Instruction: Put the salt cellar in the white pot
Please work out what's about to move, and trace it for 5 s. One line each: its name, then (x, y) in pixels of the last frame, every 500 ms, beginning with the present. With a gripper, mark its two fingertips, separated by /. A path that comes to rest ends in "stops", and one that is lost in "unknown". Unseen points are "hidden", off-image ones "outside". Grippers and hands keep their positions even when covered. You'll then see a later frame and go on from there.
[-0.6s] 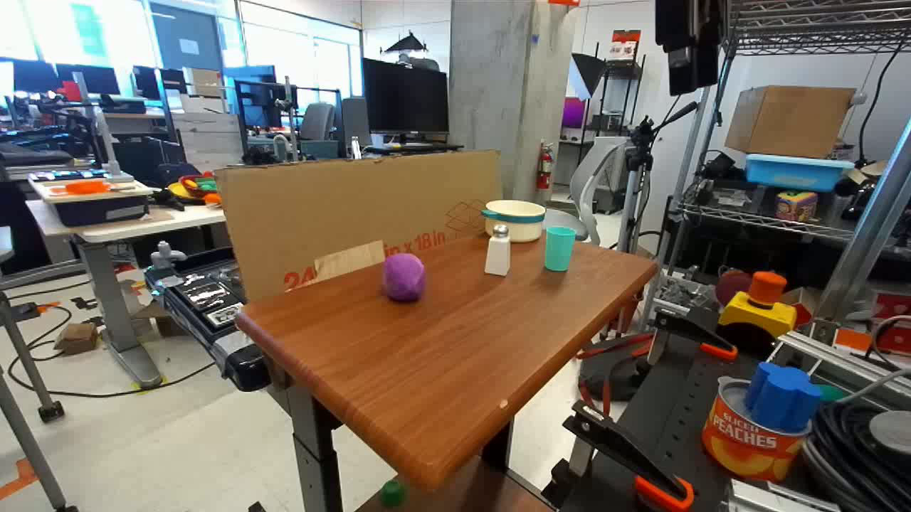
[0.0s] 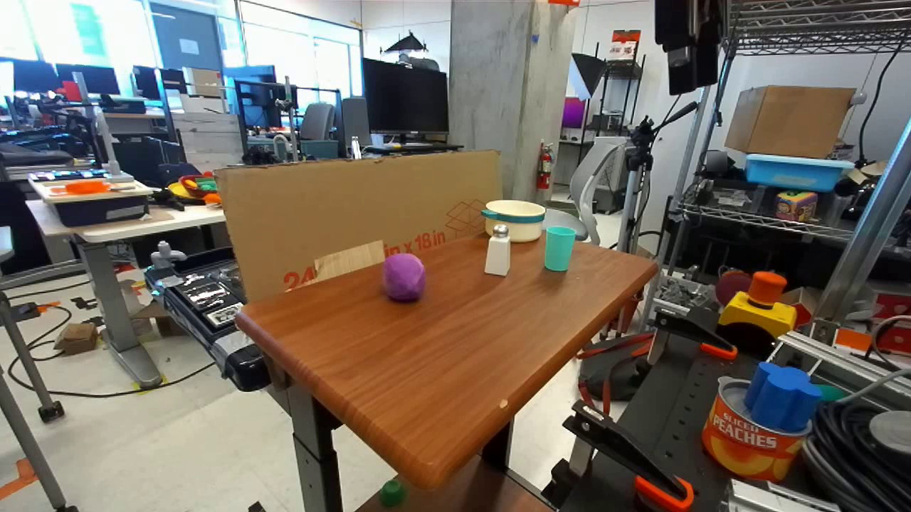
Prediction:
white salt cellar with silver cap: (498, 252) (498, 252) (498, 252) (498, 252) (499, 251) (497, 239) (488, 189) (510, 148) (526, 165) (524, 188) (520, 206)
gripper: (706, 86)/(685, 93) (653, 124)/(615, 129) (566, 186)/(520, 195) (527, 214)/(481, 225) (506, 238)/(477, 246) (501, 233)/(484, 238) (490, 173)/(471, 173) (522, 140)/(504, 137) (537, 159)/(521, 157) (532, 185)/(516, 185) (531, 201)/(515, 202)

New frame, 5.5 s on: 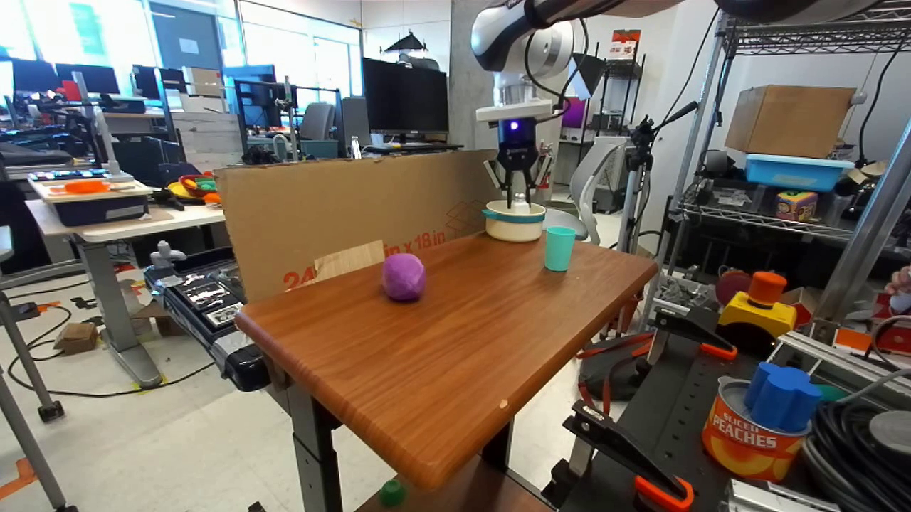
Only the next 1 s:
gripper: (528, 209)/(512, 209) (529, 192)/(497, 193) (526, 181)/(484, 182)

